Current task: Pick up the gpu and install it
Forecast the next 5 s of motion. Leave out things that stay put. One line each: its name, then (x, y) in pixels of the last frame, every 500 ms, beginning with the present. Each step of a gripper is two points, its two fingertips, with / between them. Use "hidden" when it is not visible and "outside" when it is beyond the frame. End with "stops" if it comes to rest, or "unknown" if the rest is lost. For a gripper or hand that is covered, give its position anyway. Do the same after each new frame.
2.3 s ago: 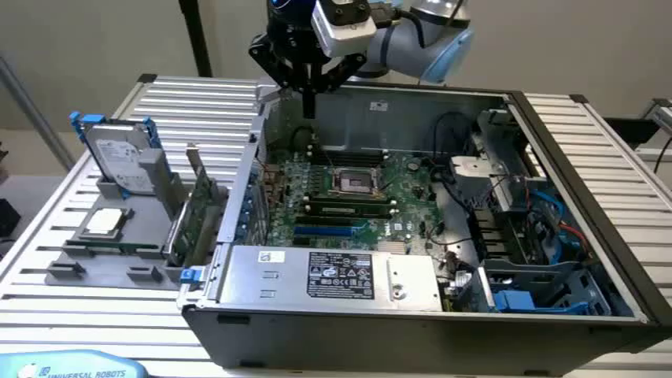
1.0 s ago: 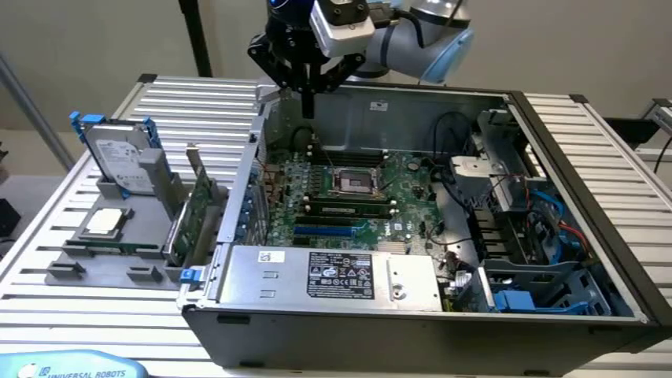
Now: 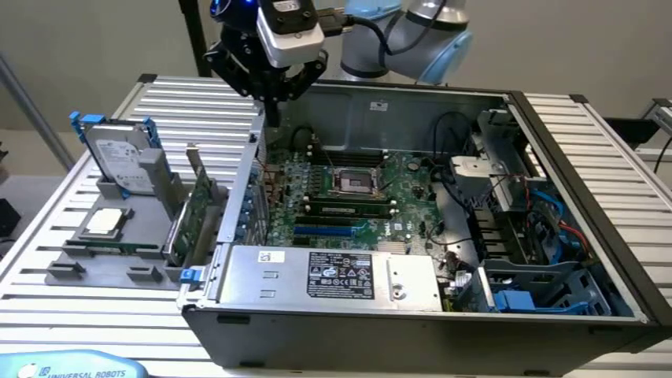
black two-finger gripper: (271, 126)/(276, 126) (251, 129)/(257, 129) (231, 131)/(237, 131) (212, 133)/(218, 133) (194, 136)/(201, 136) (181, 138)/(187, 138) (173, 141)/(179, 140) (165, 143)/(171, 142) (157, 145)/(164, 144) (153, 146)/(162, 145) (149, 145)/(167, 146)

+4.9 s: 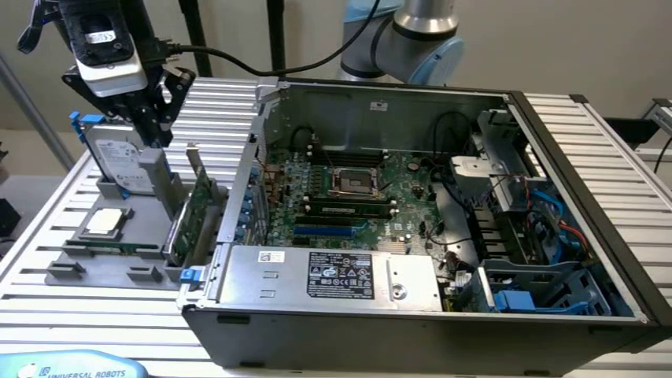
black two-finger gripper: (151, 146)/(165, 146) (144, 146)/(172, 147) (143, 149)/(176, 150) (145, 154)/(178, 156) (148, 160)/(180, 162) (150, 165)/(181, 167) (153, 170)/(183, 172) (155, 176)/(185, 178) (158, 182)/(187, 184) (160, 188)/(189, 190) (160, 193)/(190, 195)

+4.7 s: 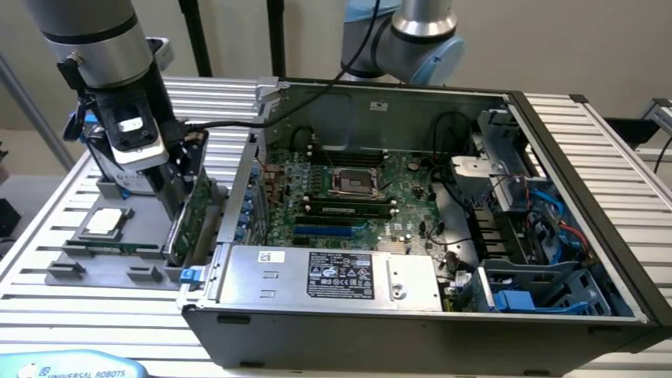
black two-finger gripper: (161, 190)/(190, 192) (160, 195)/(189, 197) (161, 199)/(190, 201) (163, 204)/(191, 205) (165, 207)/(193, 208) (167, 211)/(194, 212) (169, 214)/(195, 215) (171, 215)/(196, 216) stops

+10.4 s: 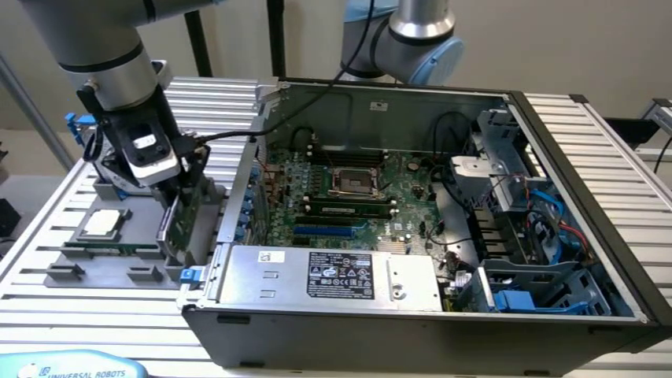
green graphics card: (183, 209) (178, 200) (174, 191) (174, 181) (183, 169) (191, 157) (199, 144) (207, 132) (223, 121) (242, 121) (262, 124)
black two-finger gripper: (173, 204)/(187, 205) (169, 193)/(183, 194) (165, 182)/(179, 184) (166, 170)/(180, 172) (173, 155)/(188, 158) (181, 140)/(197, 144) (189, 126)/(206, 130) (196, 111)/(214, 116) (212, 100)/(231, 103) (233, 101)/(251, 104) (255, 105)/(272, 108)

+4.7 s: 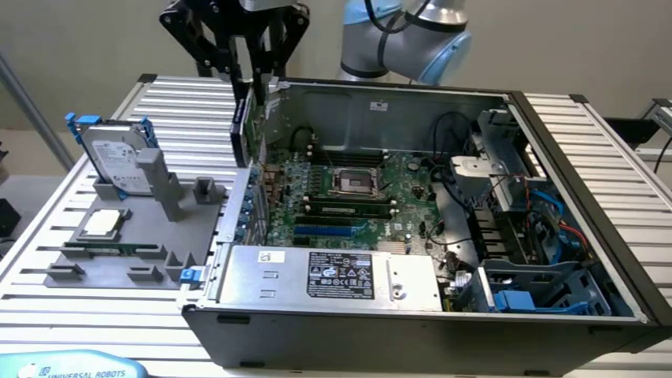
green graphics card: (250, 122) (270, 126) (291, 131) (313, 135) (334, 140) (353, 144) (372, 148) (382, 151) stops
black two-finger gripper: (242, 102)/(259, 105) (264, 107)/(280, 109) (286, 113)/(301, 114) (307, 119)/(322, 120) (327, 125)/(342, 126) (344, 130)/(361, 131) (362, 135)/(378, 136) (373, 139)/(389, 140) stops

